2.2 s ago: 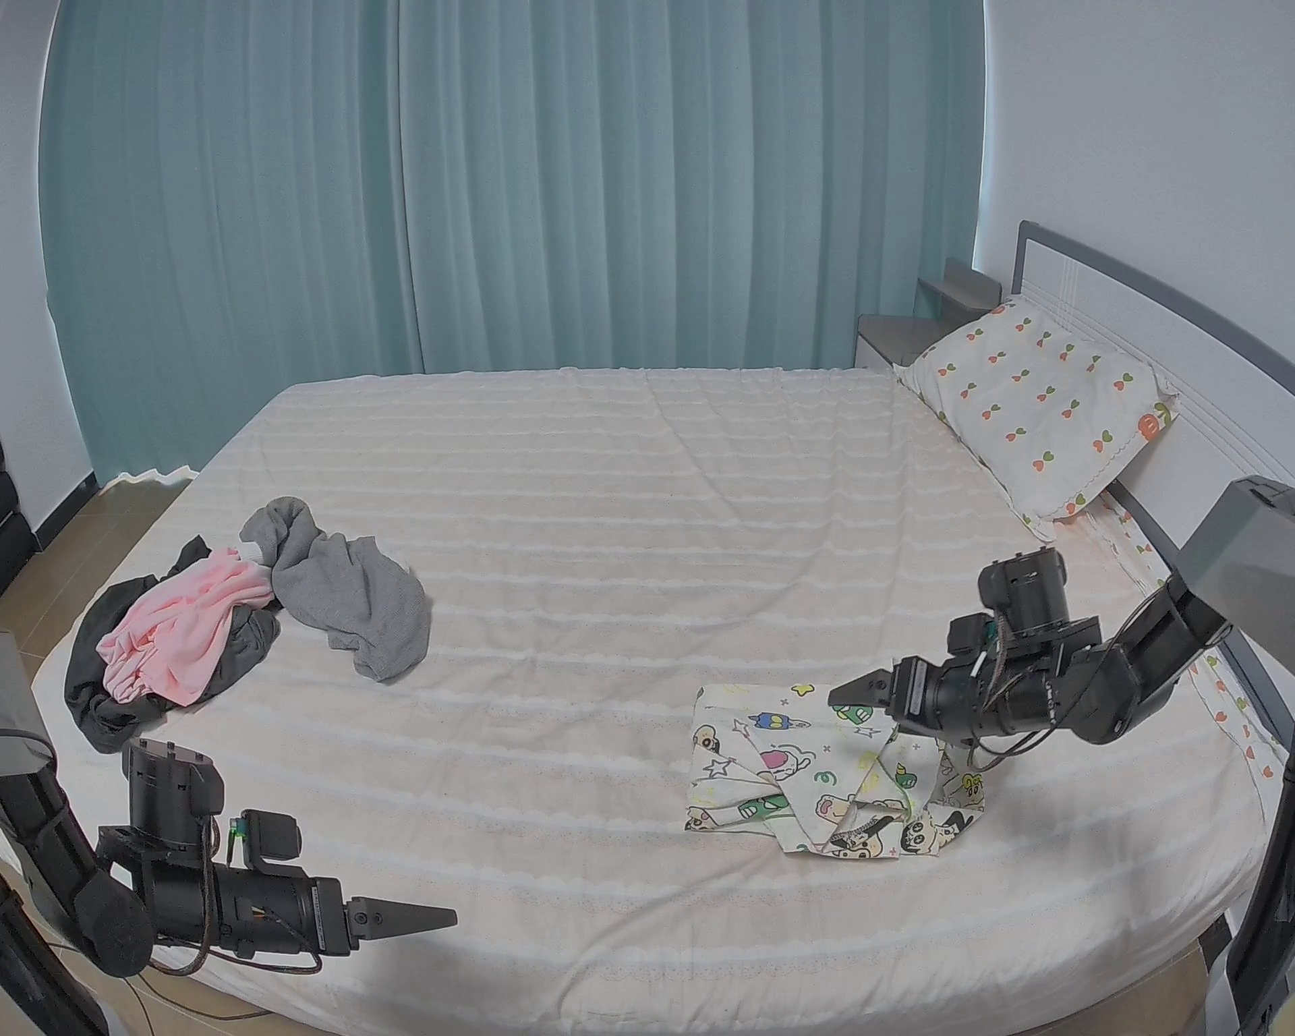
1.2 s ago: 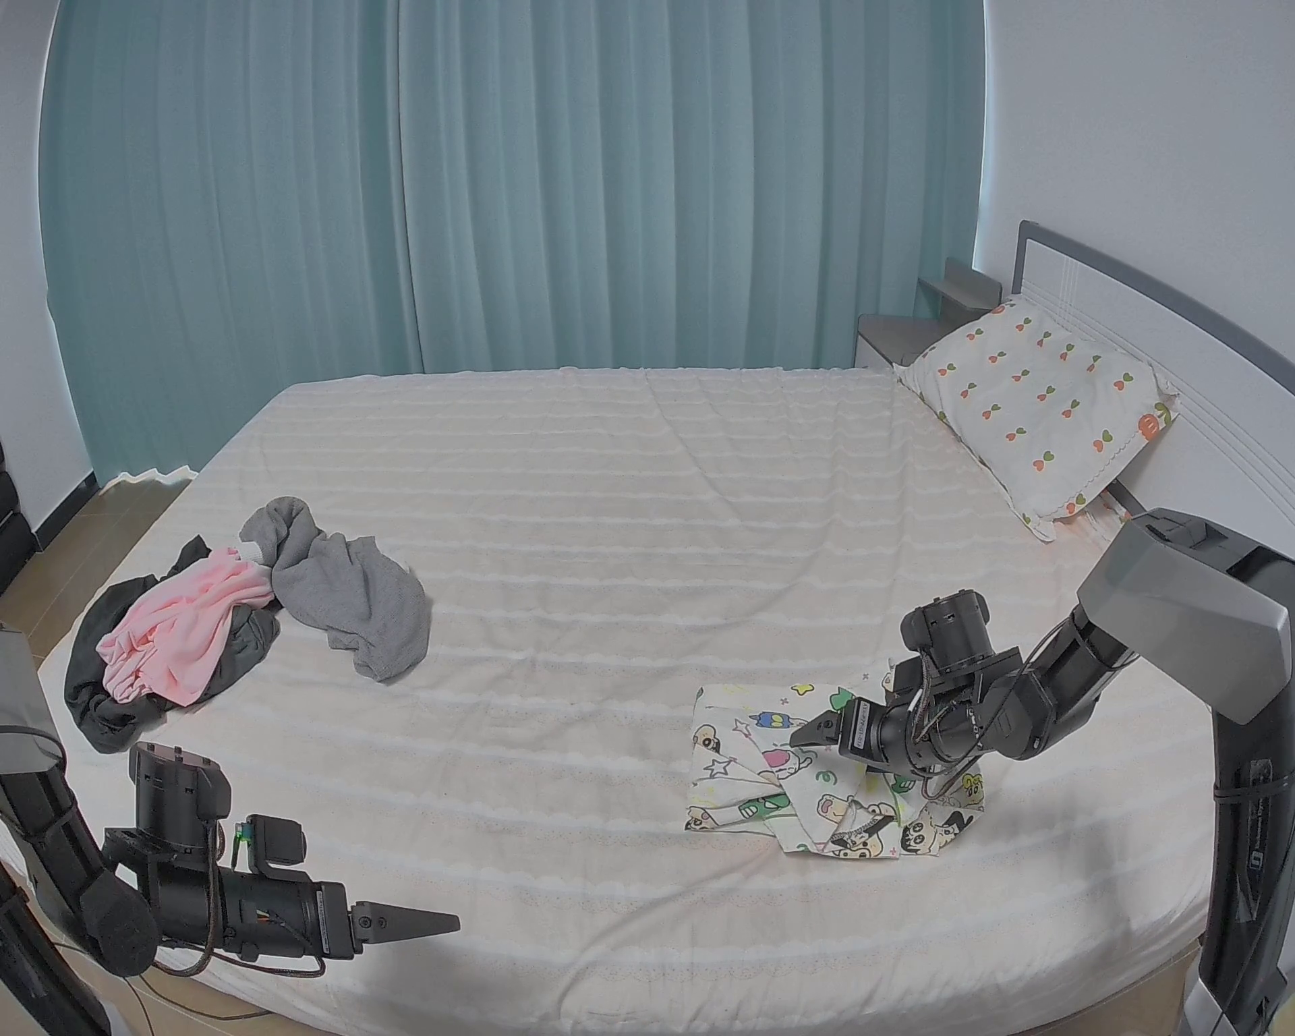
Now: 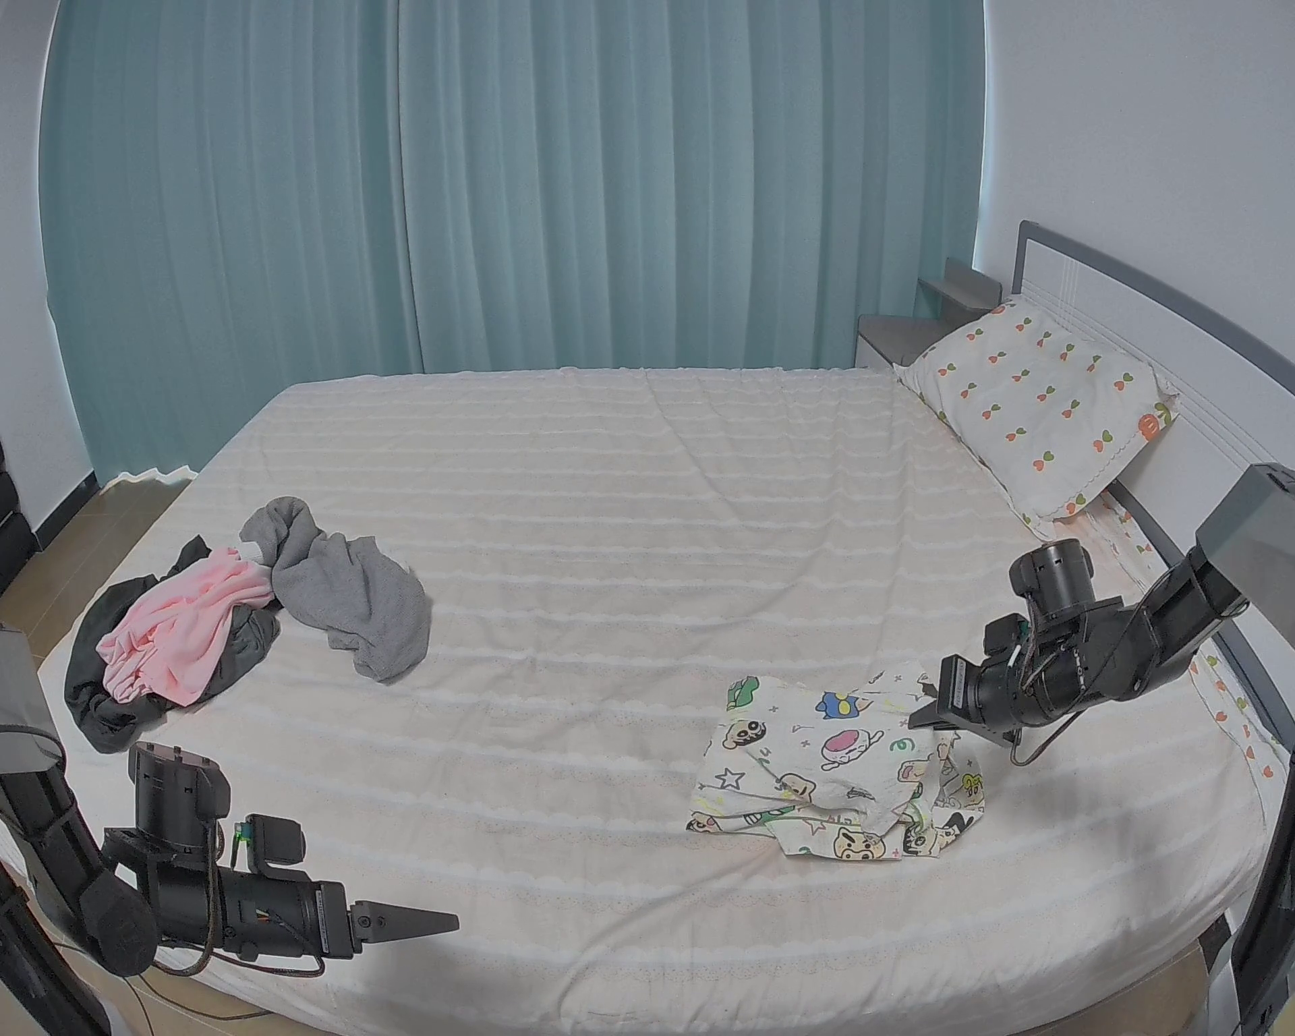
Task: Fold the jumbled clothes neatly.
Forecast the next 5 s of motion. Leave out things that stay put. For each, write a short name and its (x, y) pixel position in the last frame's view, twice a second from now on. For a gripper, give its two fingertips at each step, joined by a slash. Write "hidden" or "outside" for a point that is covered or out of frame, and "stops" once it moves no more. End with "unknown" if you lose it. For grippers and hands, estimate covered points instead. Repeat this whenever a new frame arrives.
robot's right gripper: (918, 714)/(921, 716) (945, 676)/(949, 677) (921, 668)/(966, 684) (902, 697)/(963, 720) (860, 743)/(922, 756) (865, 768)/(927, 781) (848, 770)/(911, 782) (869, 782)/(874, 783) (928, 785)/(931, 786) (933, 780)/(950, 782) (923, 716)/(981, 732)

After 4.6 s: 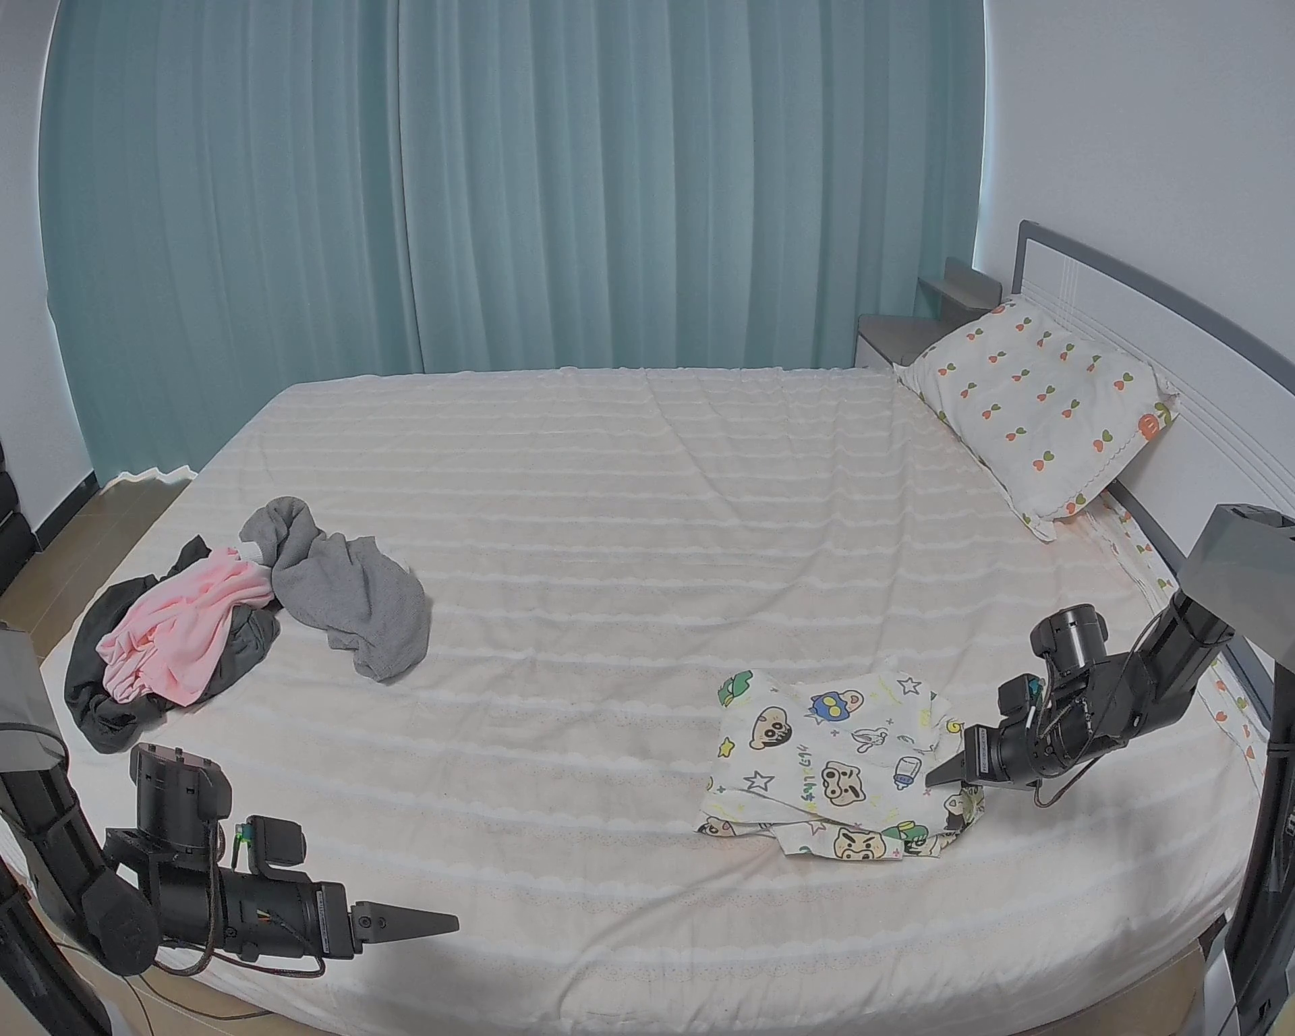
robot's left gripper: (396, 923)/(453, 922) (396, 923)/(454, 922) (396, 924)/(454, 922) (396, 924)/(454, 922) (397, 924)/(455, 923) (397, 925)/(454, 923) (397, 924)/(455, 923) (456, 798)/(525, 776) (616, 669)/(698, 636) (633, 749)/(717, 722) (560, 754)/(637, 722)
robot's right gripper: (922, 777)/(959, 783) (922, 695)/(981, 714) (878, 667)/(936, 688) (876, 671)/(933, 693) (866, 686)/(896, 697) (922, 678)/(924, 680) (928, 656)/(953, 668) (921, 696)/(977, 720) (925, 736)/(982, 757) (906, 734)/(967, 755) (892, 748)/(930, 761)

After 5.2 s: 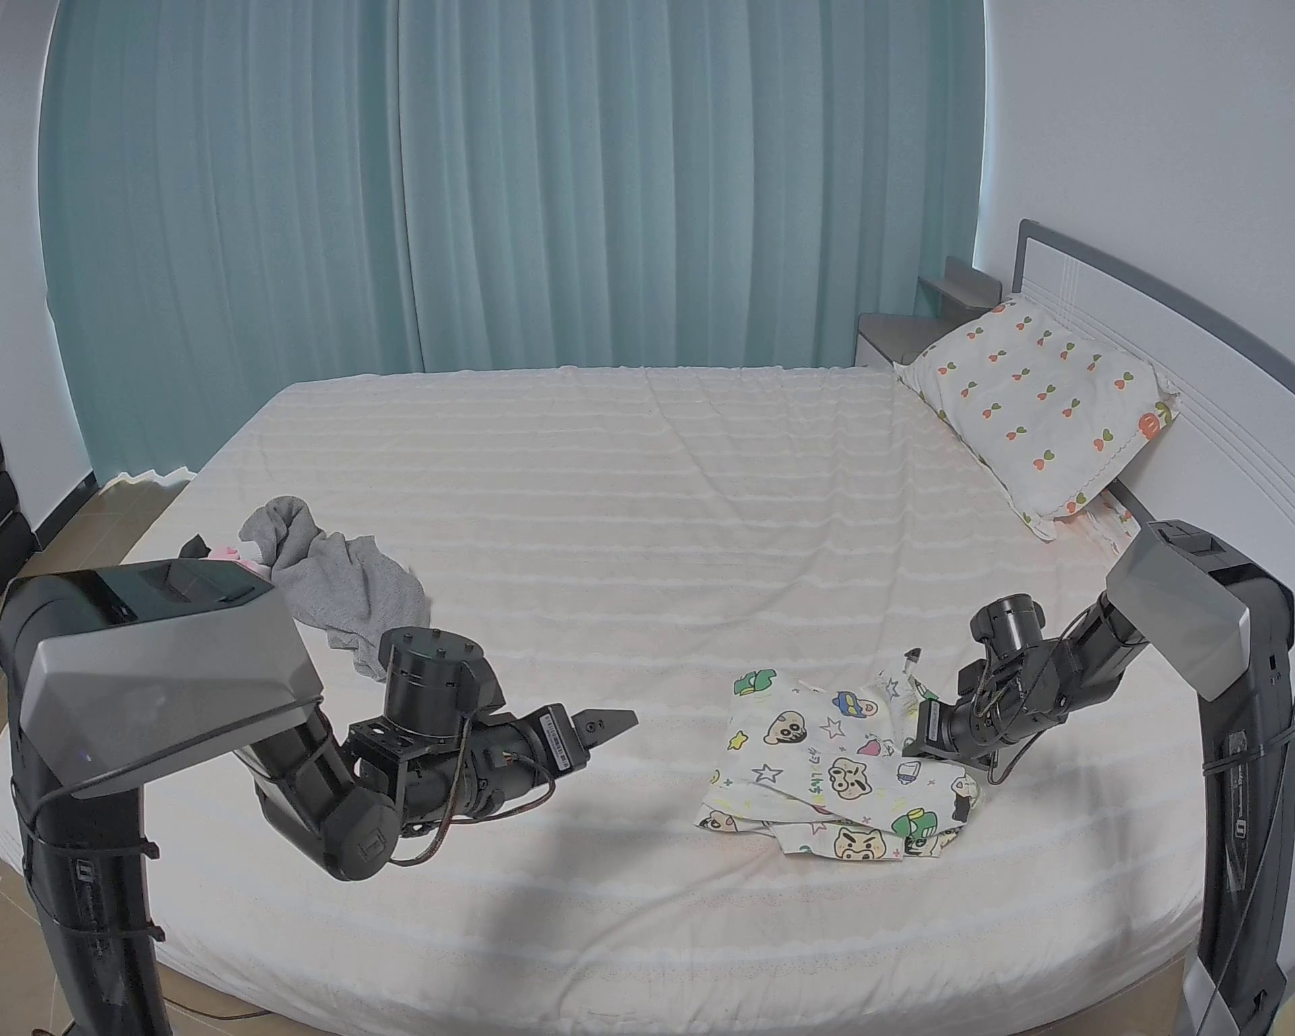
white cartoon-print garment: (842, 761) (854, 759) (877, 766) (864, 773) (862, 775) (860, 777) (878, 777) (906, 776) (965, 773) (997, 773) (1007, 775)
robot's left gripper: (547, 752)/(624, 716) (533, 752)/(611, 715) (531, 746)/(610, 709) (533, 747)/(611, 710) (535, 749)/(612, 710) (535, 745)/(612, 706) (526, 736)/(604, 696) (524, 739)/(603, 699) (525, 742)/(604, 703) (518, 757)/(599, 719) (472, 729)/(555, 688)
robot's right gripper: (905, 757)/(909, 758) (942, 732)/(946, 734) (957, 742)/(961, 744) (925, 744)/(992, 762) (890, 766)/(948, 776) (914, 769)/(919, 771) (955, 735)/(959, 738) (979, 737)/(983, 740) (1050, 733)/(1053, 735) (1082, 738)/(1085, 740) (1070, 714)/(1121, 752)

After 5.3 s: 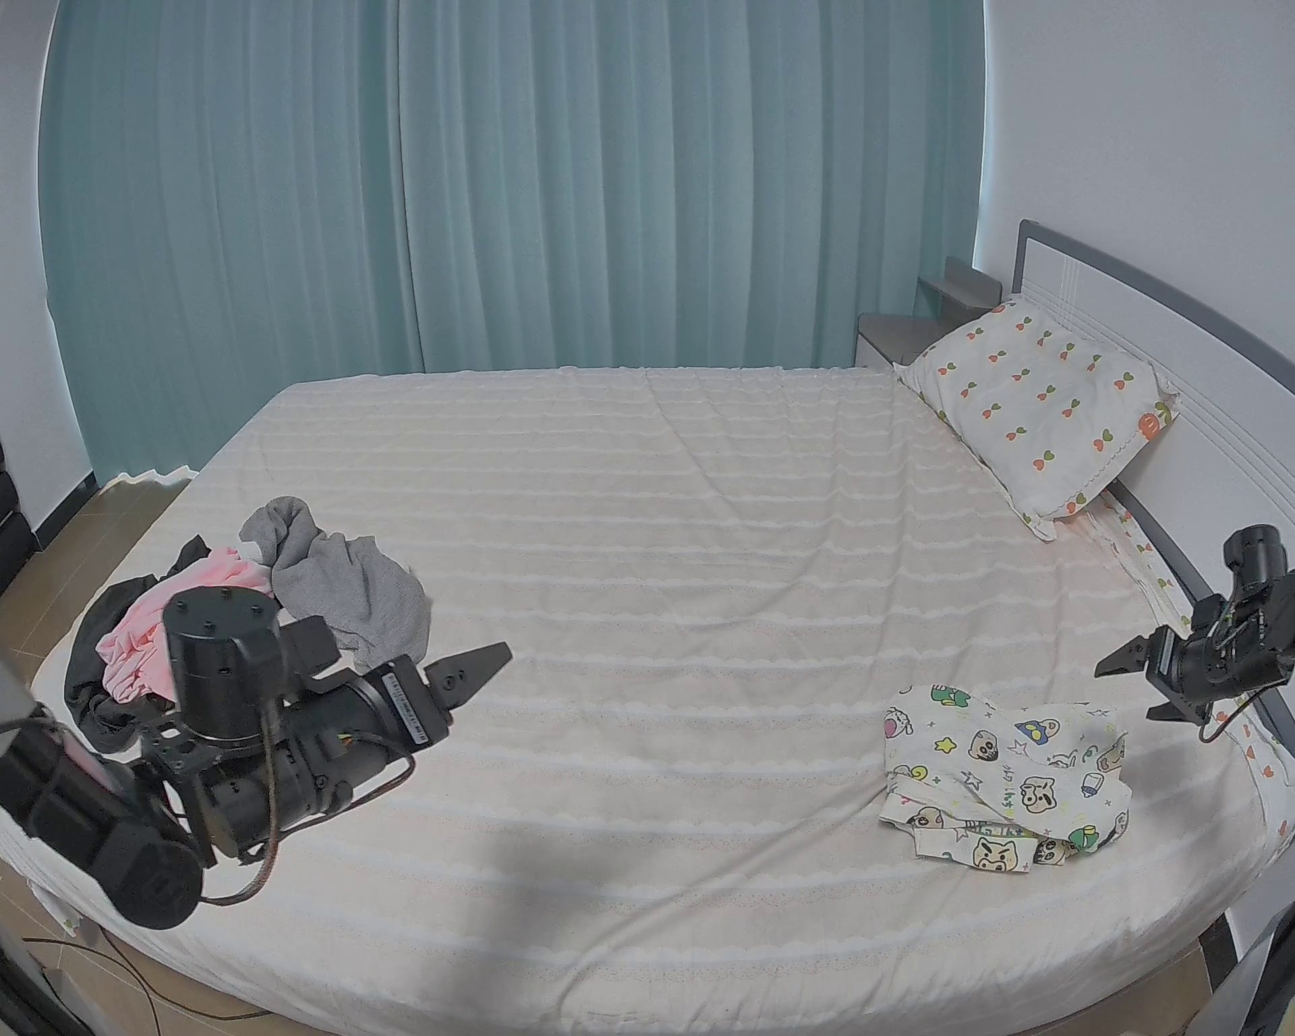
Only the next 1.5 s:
robot's left gripper: (401, 688)/(487, 646) (154, 656)/(243, 628) outside/(14, 727) (61, 860)/(154, 912)
robot's right gripper: (1105, 665)/(1155, 706) (1201, 601)/(1246, 631) (1247, 810)/(1290, 743) (1217, 873)/(1284, 829)

